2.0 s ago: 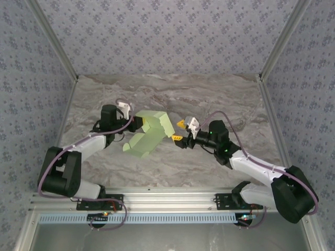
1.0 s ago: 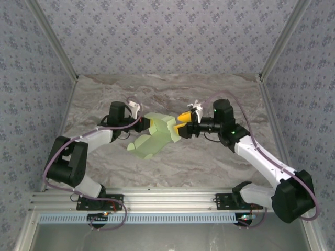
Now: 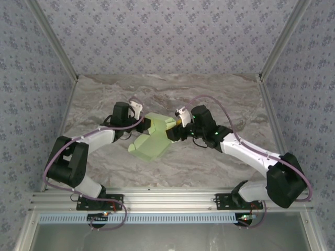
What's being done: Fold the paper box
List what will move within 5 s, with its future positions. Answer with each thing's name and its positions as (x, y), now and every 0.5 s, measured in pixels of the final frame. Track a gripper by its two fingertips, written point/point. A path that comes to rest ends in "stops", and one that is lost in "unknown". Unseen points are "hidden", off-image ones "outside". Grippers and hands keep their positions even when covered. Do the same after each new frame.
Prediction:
light green paper box: (154, 136) (155, 137) (153, 138) (154, 137) (154, 137) (155, 137) (155, 138) (160, 139) (164, 139) (168, 143) (173, 149)
robot's left gripper: (151, 122)/(151, 122) (148, 122)/(149, 122) (145, 124)/(146, 124) (143, 122)/(144, 122) (144, 122)/(145, 122) (143, 123)/(144, 123) (145, 124)/(146, 124) (146, 125)/(147, 125) (148, 128)/(154, 129) (132, 121)/(149, 123) (140, 121)/(154, 123)
robot's right gripper: (166, 131)/(173, 126) (165, 131)/(172, 128) (163, 134)/(171, 129) (167, 139)/(172, 134) (168, 138)/(172, 134) (180, 132)/(185, 127) (168, 134)/(172, 130) (172, 130)/(178, 126) (175, 125)/(178, 123) (180, 127)/(182, 126) (172, 133)/(174, 130)

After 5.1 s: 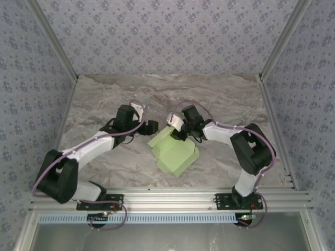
light green paper box: (174, 151) (178, 152) (176, 153) (175, 151) (171, 147) (169, 146) (169, 146) (169, 147) (168, 149) stops
robot's left gripper: (144, 123)/(157, 125) (156, 130)/(166, 132) (160, 125)/(170, 128) (162, 126)/(170, 128) (163, 124)/(170, 126) (160, 123)/(168, 125) (162, 124)/(168, 126) (165, 124)/(169, 125) stops
robot's right gripper: (171, 134)/(173, 131) (171, 138)/(174, 132) (176, 139)/(181, 132) (172, 136)/(177, 129) (170, 132)/(175, 126) (170, 131)/(175, 125) (169, 132)/(173, 128) (167, 133)/(170, 129) (166, 130)/(168, 128) (166, 127)/(168, 126) (171, 125)/(171, 125)

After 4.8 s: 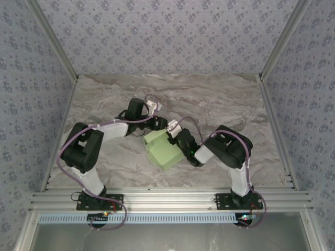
light green paper box: (165, 147) (167, 147) (169, 146) (169, 146) (171, 147) (172, 147) (173, 148) (174, 148) (175, 149) stops
robot's left gripper: (166, 124)/(169, 124) (166, 124)/(169, 125) (166, 124)/(169, 125) (167, 125)/(170, 125) (167, 125)/(170, 125) (167, 125)/(170, 125) (168, 126)/(171, 127) (169, 127)/(172, 127) (171, 127)/(174, 128) stops
robot's right gripper: (168, 126)/(172, 123) (170, 129)/(175, 125) (171, 129)/(172, 128) (171, 129)/(176, 126) (171, 129)/(176, 126) (172, 127)/(177, 124) (172, 128)/(179, 123) (172, 127)/(177, 124) (174, 127)/(178, 125) (177, 126)/(178, 125) (178, 127)/(182, 125)

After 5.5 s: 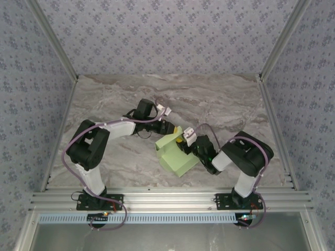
light green paper box: (177, 152) (175, 152) (173, 153) (170, 157) (167, 162) (166, 163) (165, 163) (165, 163) (165, 163) (160, 162) (155, 161)
robot's left gripper: (174, 131)/(177, 131) (165, 124)/(170, 125) (157, 135)/(163, 136) (155, 137)/(162, 139) (156, 137)/(161, 138) (155, 139)/(160, 140) (147, 138)/(154, 138) (135, 145)/(142, 145) (144, 147)/(150, 148) (149, 143)/(151, 143) (150, 137)/(151, 138)
robot's right gripper: (177, 138)/(184, 133) (177, 148)/(182, 142) (173, 158)/(177, 150) (155, 160)/(161, 151) (152, 157)/(158, 149) (150, 155)/(156, 147) (151, 150)/(156, 145) (151, 150)/(155, 145) (151, 150)/(155, 146) (151, 152)/(156, 146) (163, 145)/(168, 136)

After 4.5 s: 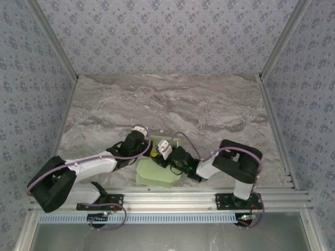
light green paper box: (160, 162) (155, 161) (154, 158) (157, 157) (159, 155) (160, 154) stops
robot's left gripper: (149, 143)/(151, 143) (150, 137)/(151, 137) (166, 135)/(166, 136) (172, 139)/(173, 140) (176, 139)/(176, 140) (176, 138)/(176, 140) (173, 136)/(173, 141) (170, 137)/(170, 141) (169, 140)/(169, 142) (170, 140)/(171, 142) (170, 138)/(171, 140)
robot's right gripper: (151, 152)/(156, 146) (164, 144)/(169, 136) (191, 122)/(199, 126) (176, 130)/(183, 135) (174, 134)/(180, 139) (174, 138)/(179, 142) (174, 139)/(178, 142) (174, 139)/(178, 142) (174, 139)/(178, 142) stops

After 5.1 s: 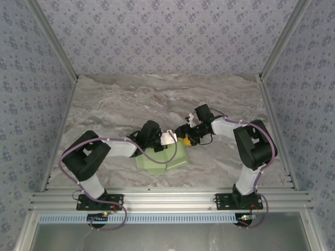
light green paper box: (162, 153) (161, 153) (160, 152) (160, 152) (160, 152) (158, 150) (157, 144) (156, 144) (158, 150) (161, 150) (165, 151)
robot's left gripper: (170, 138)/(171, 140) (171, 138)/(171, 141) (170, 137)/(171, 141) (170, 138)/(171, 141) (170, 138)/(171, 141) (167, 130)/(170, 139) (140, 110)/(157, 122) (114, 136)/(132, 131) (128, 138)/(144, 133) (143, 134)/(153, 135) (148, 135)/(156, 137)
robot's right gripper: (174, 138)/(181, 143) (172, 139)/(180, 143) (172, 136)/(179, 141) (169, 136)/(175, 141) (169, 136)/(173, 140) (169, 137)/(173, 140) (167, 132)/(172, 137) (168, 133)/(173, 138) (177, 131)/(184, 135) (192, 127)/(201, 131) (202, 125)/(211, 130)

